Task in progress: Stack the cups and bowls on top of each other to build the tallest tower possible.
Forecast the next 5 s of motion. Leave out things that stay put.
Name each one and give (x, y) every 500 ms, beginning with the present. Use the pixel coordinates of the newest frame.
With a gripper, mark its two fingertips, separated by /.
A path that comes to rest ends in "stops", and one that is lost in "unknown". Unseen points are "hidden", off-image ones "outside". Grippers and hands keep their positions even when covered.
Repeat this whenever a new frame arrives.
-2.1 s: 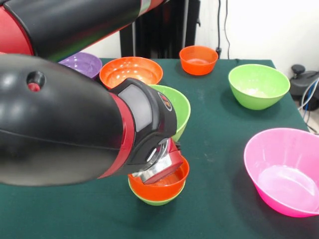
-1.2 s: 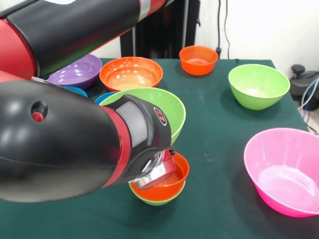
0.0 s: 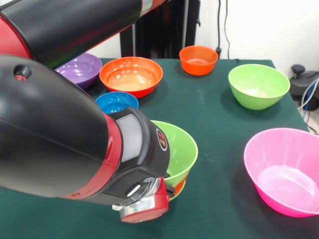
large green bowl: (154, 155) (154, 156) (155, 156) (155, 155) (157, 148) (159, 142) stops
robot gripper: (169, 176)/(174, 192) (171, 177)/(176, 193) (171, 177)/(176, 193) (172, 175)/(177, 191) (175, 168)/(180, 183) (177, 162)/(182, 177) (177, 162)/(183, 177) (179, 162)/(184, 177) stops

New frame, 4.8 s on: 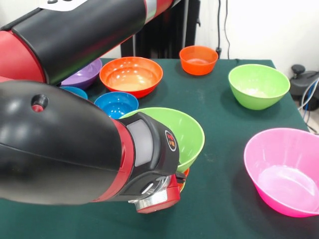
large green bowl: (160, 143) (160, 144) (158, 148) (155, 157) stops
robot gripper: (179, 163)/(185, 179) (179, 164)/(185, 179) (177, 162)/(185, 182) (175, 159)/(186, 189) (175, 155)/(188, 189) (175, 155)/(188, 189) (173, 152)/(187, 186) (156, 141)/(165, 178) (106, 127)/(108, 164) (35, 127)/(35, 163) outside

